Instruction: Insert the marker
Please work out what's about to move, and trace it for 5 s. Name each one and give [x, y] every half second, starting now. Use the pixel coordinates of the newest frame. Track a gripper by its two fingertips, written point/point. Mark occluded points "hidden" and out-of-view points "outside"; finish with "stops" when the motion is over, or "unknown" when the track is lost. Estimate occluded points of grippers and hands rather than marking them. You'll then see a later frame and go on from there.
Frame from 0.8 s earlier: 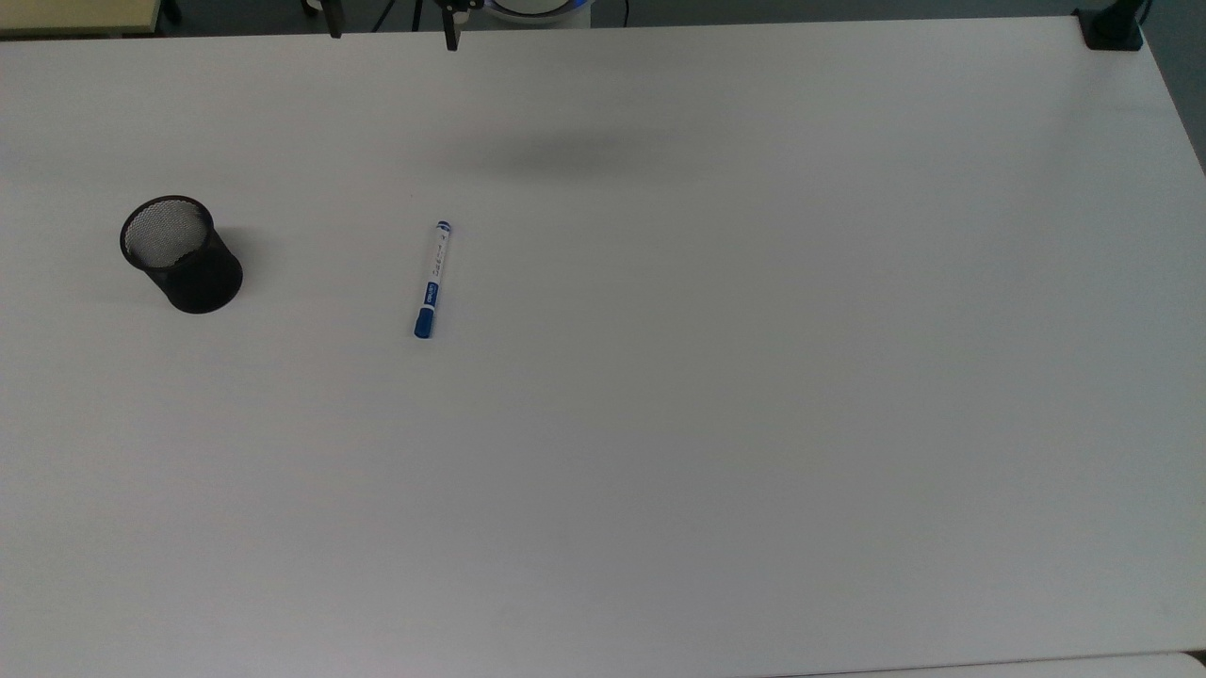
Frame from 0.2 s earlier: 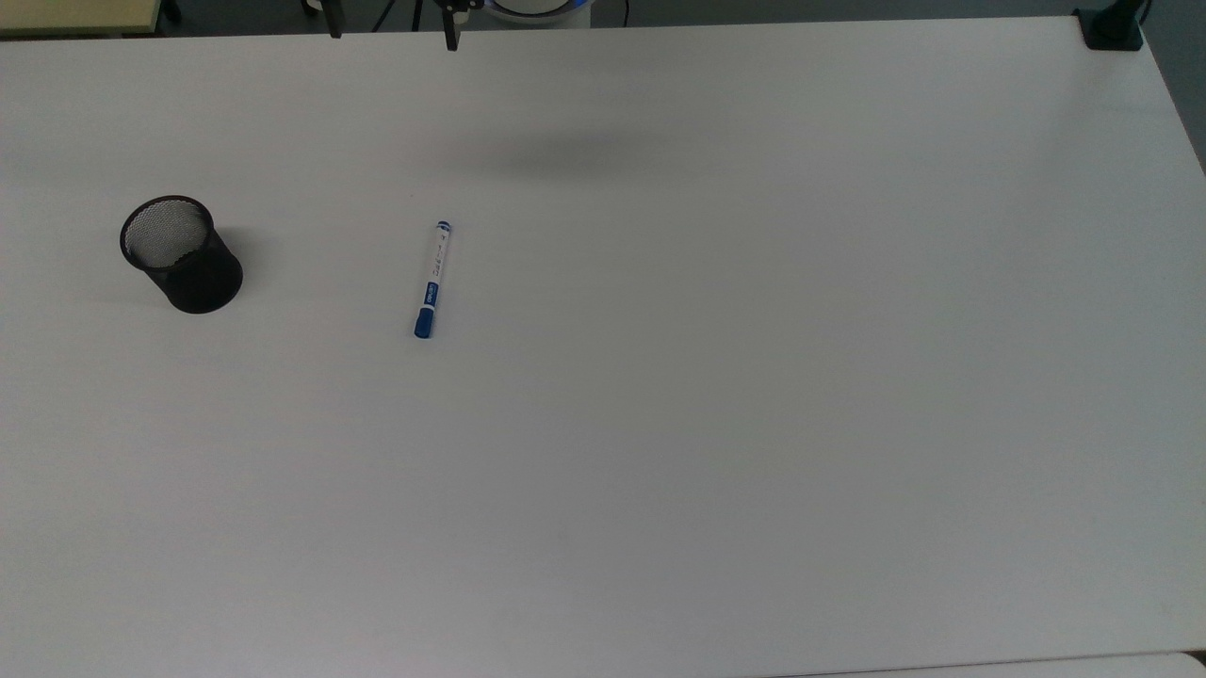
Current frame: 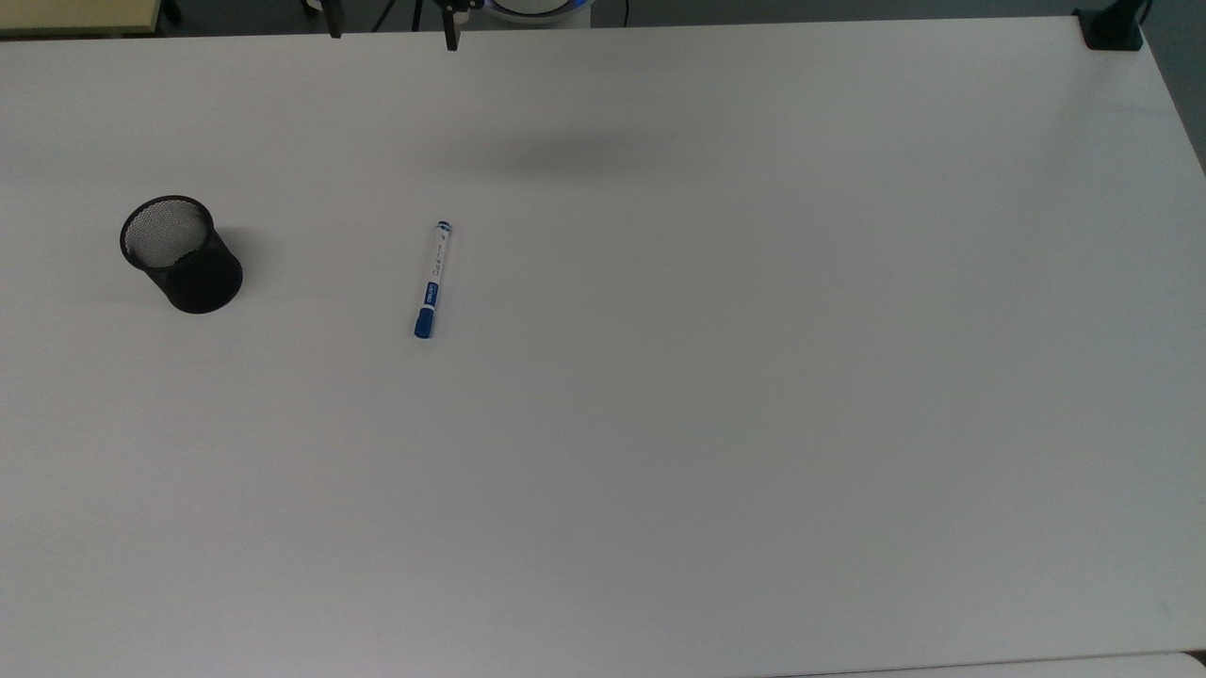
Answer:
blue and white marker: [433, 281] [433, 281] [433, 281] [433, 281] [433, 281] [433, 281] [410, 270] [349, 239] [211, 180] [144, 189] [137, 221]
gripper: [342, 32]/[448, 42] [332, 33]/[439, 40] [292, 106]/[395, 105] [304, 216]/[397, 217] [337, 295]/[419, 306] [373, 312]/[443, 322] [403, 323]/[419, 325] [334, 278]/[353, 281] [176, 200]/[197, 206] [94, 205]/[116, 212] [93, 247]/[113, 254]

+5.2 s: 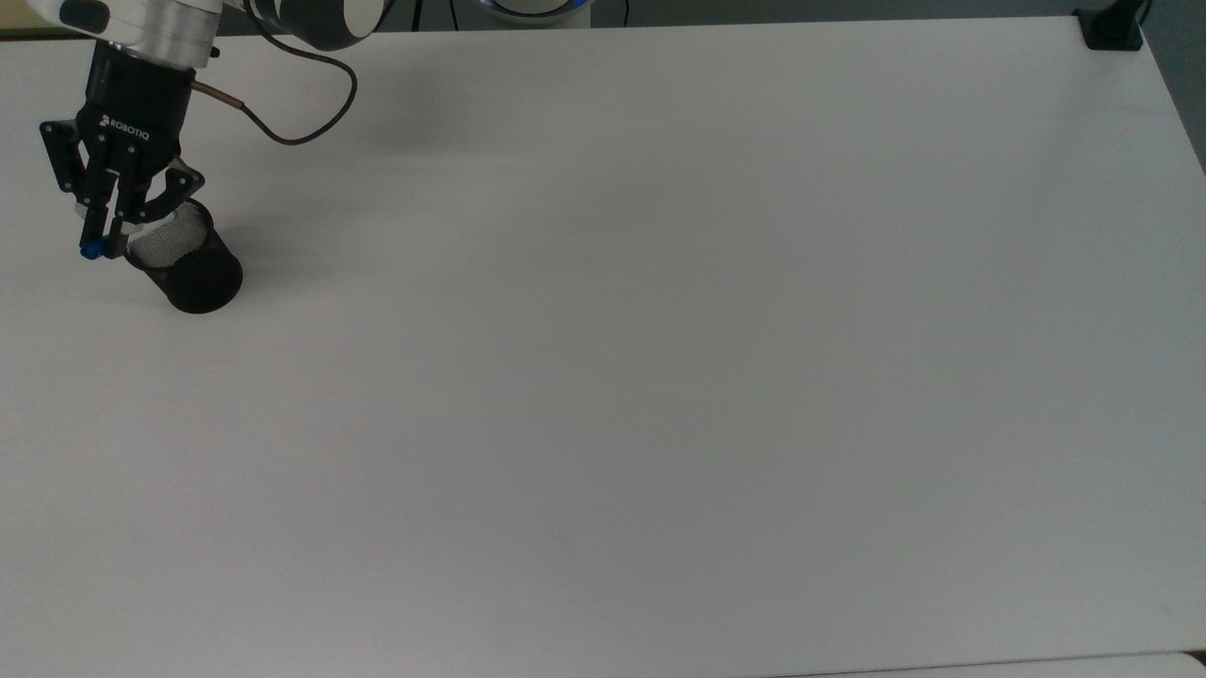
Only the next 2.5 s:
blue and white marker: [134, 234] [146, 251] [162, 255] stops
gripper: [92, 252]/[111, 259] [106, 272]/[125, 279] [82, 256]/[147, 281] [56, 209]/[150, 246] [154, 111]/[255, 140] [312, 48]/[416, 67]

